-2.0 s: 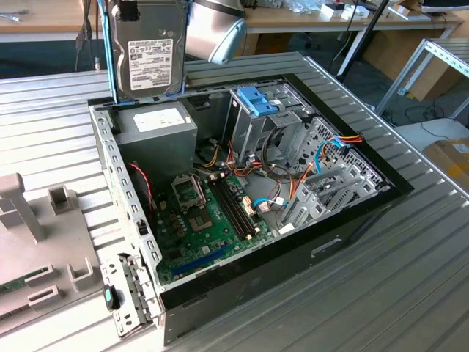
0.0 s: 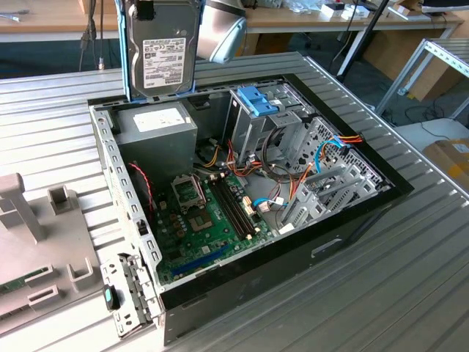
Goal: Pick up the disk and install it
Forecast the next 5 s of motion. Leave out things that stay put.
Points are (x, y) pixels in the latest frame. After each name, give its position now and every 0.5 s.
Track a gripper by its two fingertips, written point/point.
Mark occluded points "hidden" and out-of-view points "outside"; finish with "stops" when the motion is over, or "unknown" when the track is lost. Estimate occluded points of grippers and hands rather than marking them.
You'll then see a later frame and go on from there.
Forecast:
hard disk in blue caddy: (160, 45) (173, 44) (187, 43) (195, 42) (198, 42) (203, 45) (208, 49) (211, 52) (215, 55) (217, 58) (219, 60)
gripper: (139, 9)/(147, 20) (150, 9)/(158, 19) (175, 8)/(183, 17) (176, 7)/(185, 17) (180, 7)/(188, 17) (186, 11)/(195, 20) (193, 16)/(202, 26) (195, 18)/(204, 28) (198, 20)/(207, 31) (199, 22)/(208, 32) (201, 24)/(211, 34)

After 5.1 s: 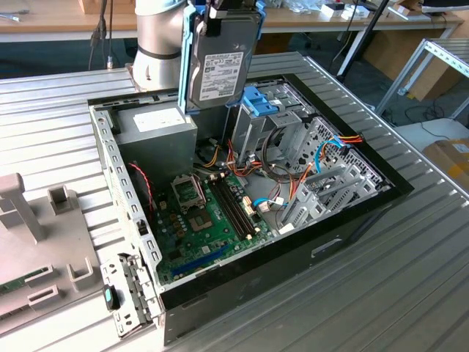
hard disk in blue caddy: (220, 60) (222, 63) (223, 64) (227, 67) (230, 70) (233, 72) (234, 73) (239, 78) (246, 86) (255, 97) (261, 103)
gripper: (202, 24)/(212, 35) (204, 26)/(214, 37) (207, 28)/(217, 39) (211, 31)/(221, 42) (215, 34)/(225, 45) (218, 37)/(229, 48) (219, 37)/(230, 49) (222, 40)/(233, 51) (233, 51)/(244, 63) (243, 62)/(256, 75) (250, 69)/(263, 83)

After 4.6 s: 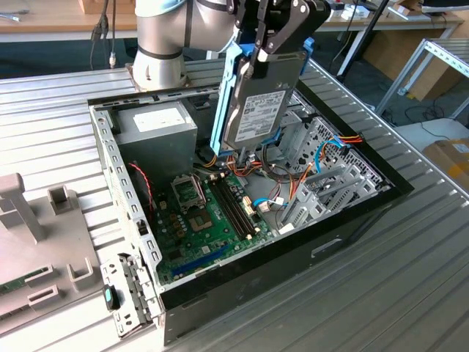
hard disk in blue caddy: (257, 100) (261, 104) (266, 109) (269, 112) (273, 116) (276, 120) (276, 120) (278, 122) (282, 125) (288, 132) (294, 139)
gripper: (245, 64)/(257, 77) (251, 70)/(264, 84) (256, 75)/(269, 89) (256, 76)/(270, 90) (262, 81)/(275, 95) (264, 83)/(278, 98) (265, 83)/(278, 98) (265, 84)/(279, 99) (269, 88)/(284, 103) (275, 93)/(290, 109) (284, 101)/(299, 118)

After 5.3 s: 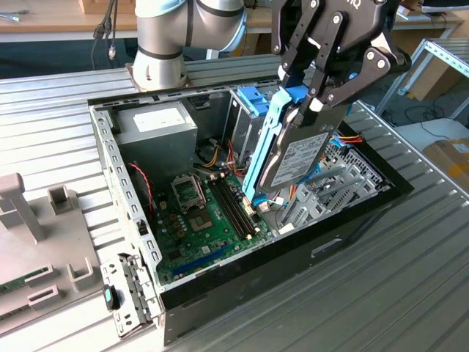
hard disk in blue caddy: (297, 142) (306, 140) (317, 137) (331, 133) (341, 130) (349, 129) (355, 128) (357, 129) (357, 131) (354, 133) (352, 135)
gripper: (287, 105)/(303, 121) (293, 104)/(308, 120) (311, 99)/(327, 114) (328, 96)/(344, 110) (340, 94)/(356, 108) (350, 94)/(366, 107) (356, 93)/(372, 106) (360, 94)/(375, 107) (358, 97)/(374, 110) (355, 97)/(370, 110) (354, 101)/(369, 114)

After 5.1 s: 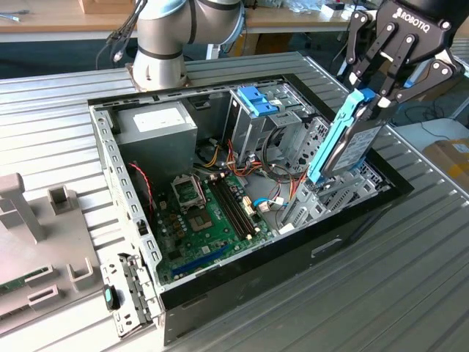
hard disk in blue caddy: (352, 136) (352, 137) (352, 138) (351, 140) (350, 141) (349, 144) (348, 147) (346, 151) (344, 155) (341, 159) (339, 164)
gripper: (354, 102)/(368, 115) (353, 104)/(367, 117) (353, 106)/(367, 119) (352, 109)/(367, 122) (352, 110)/(366, 123) (352, 111)/(367, 124) (351, 117)/(365, 130) (349, 122)/(362, 134) (345, 129)/(358, 141) (342, 135)/(355, 148) (340, 139)/(352, 151)

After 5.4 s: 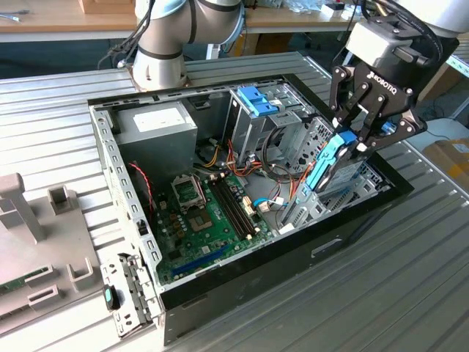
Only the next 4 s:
hard disk in blue caddy: (337, 167) (327, 186) (321, 197) stops
gripper: (337, 142)/(350, 155) (336, 141)/(352, 156) (335, 139)/(354, 158) (334, 139)/(354, 158) (334, 139)/(353, 158) (338, 137)/(357, 155) stops

